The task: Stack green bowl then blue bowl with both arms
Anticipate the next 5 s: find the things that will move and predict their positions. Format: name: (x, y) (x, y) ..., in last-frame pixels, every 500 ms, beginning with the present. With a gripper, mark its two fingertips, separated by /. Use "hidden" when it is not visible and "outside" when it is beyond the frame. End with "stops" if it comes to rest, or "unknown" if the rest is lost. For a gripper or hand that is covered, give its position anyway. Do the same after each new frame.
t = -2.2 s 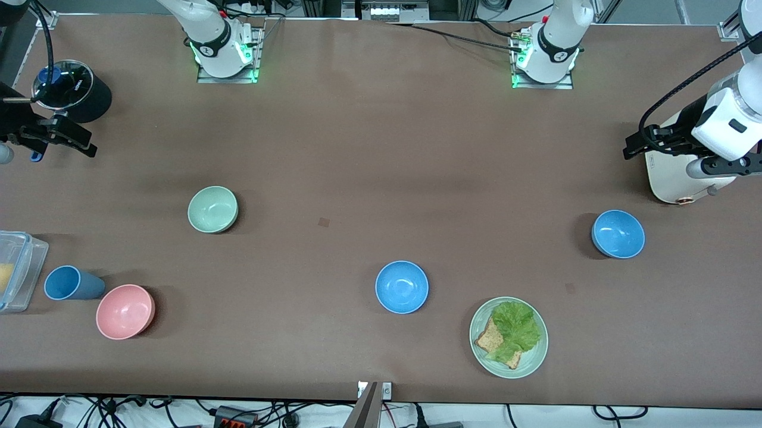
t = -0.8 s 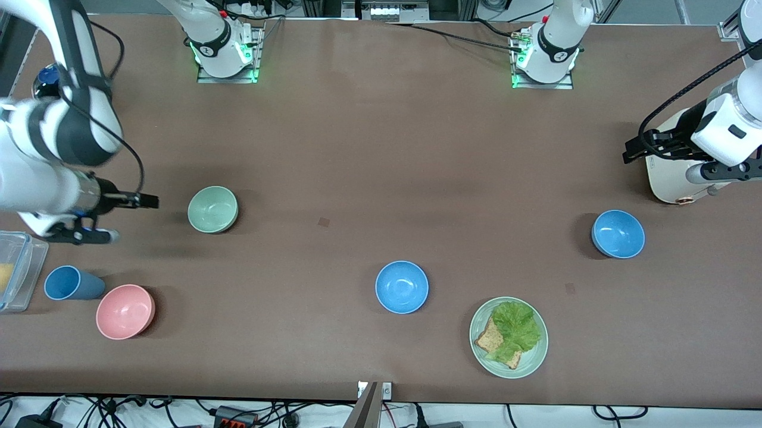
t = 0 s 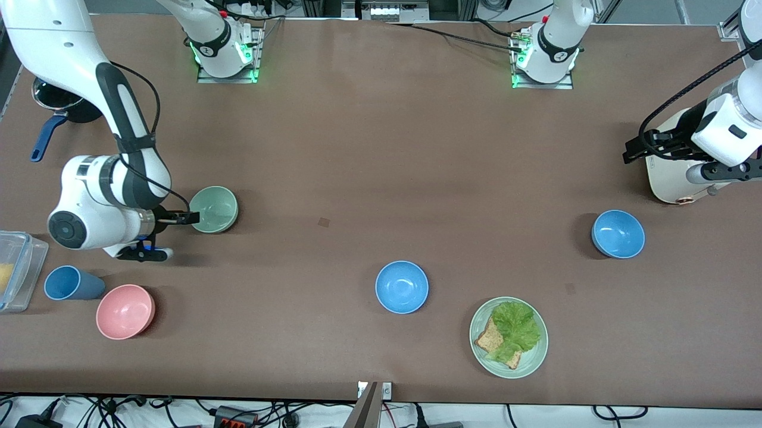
green bowl: (213, 209) (213, 209) (249, 208) (286, 207) (350, 192) (376, 192) stops
robot's left gripper: (626, 159)/(670, 156) (626, 159)/(670, 156) (626, 159)/(670, 156) (625, 159)/(669, 156) (620, 173)/(660, 168) (625, 210)/(662, 208) (630, 219)/(664, 221) (630, 228)/(663, 230) (628, 231)/(654, 234) (631, 231)/(644, 232) (631, 234)/(633, 234)
robot's right gripper: (165, 214)/(195, 215) (185, 213)/(197, 214) (198, 214)/(200, 214) (252, 214)/(254, 214) (325, 192)/(326, 192) (355, 189)/(356, 189) (349, 197)/(365, 198) (268, 213)/(306, 219) (174, 218)/(213, 225) (65, 214)/(110, 220) (28, 180)/(77, 186)

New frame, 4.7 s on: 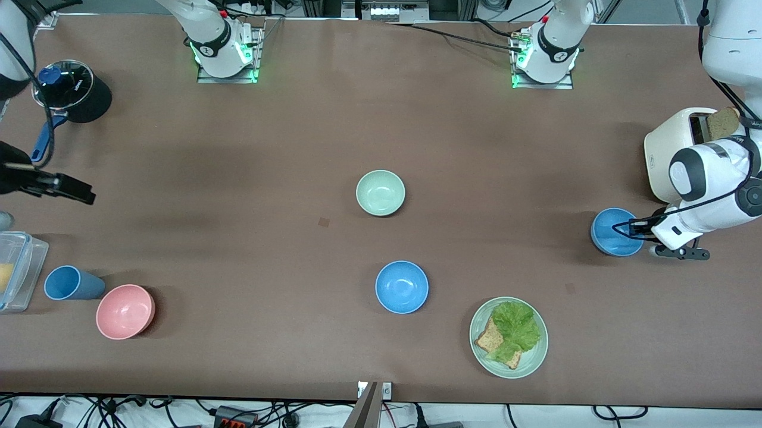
blue bowl: (617, 232) (603, 227) (580, 211) (498, 197) (415, 188) (404, 184) (392, 180) (390, 184) (387, 187) (383, 188) (380, 190)
robot's left gripper: (631, 233)/(637, 233) (622, 231)/(624, 231) (596, 215)/(597, 215) (516, 200)/(517, 200) (426, 180)/(428, 180) (408, 168)/(410, 168) (410, 178)/(412, 177) (406, 181)/(408, 181) (408, 186)/(410, 186) (402, 185)/(404, 185) (403, 191)/(411, 189)
robot's right gripper: (43, 191)/(90, 199) (16, 175)/(67, 180) (34, 158)/(82, 162) (39, 155)/(86, 159) stops

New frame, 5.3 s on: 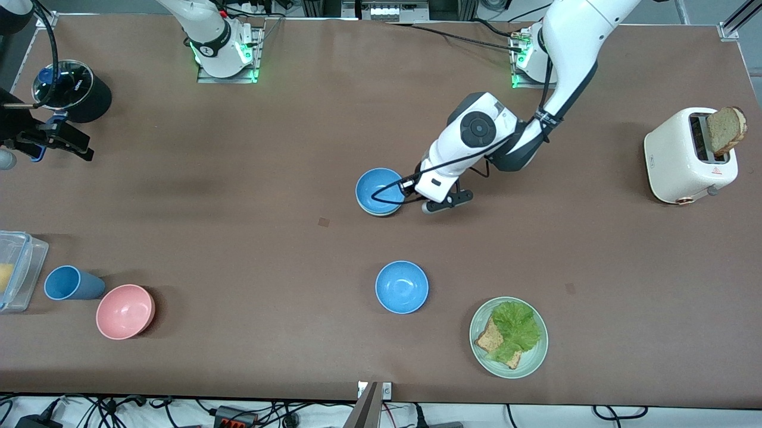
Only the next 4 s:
robot's left gripper: (406, 194)/(414, 191) (433, 207)/(445, 203) (483, 217)/(516, 209) (525, 223)/(560, 219) (575, 223)/(614, 225) (625, 205)/(671, 206) (633, 175)/(681, 174) (620, 169)/(666, 170) (616, 172)/(661, 173)

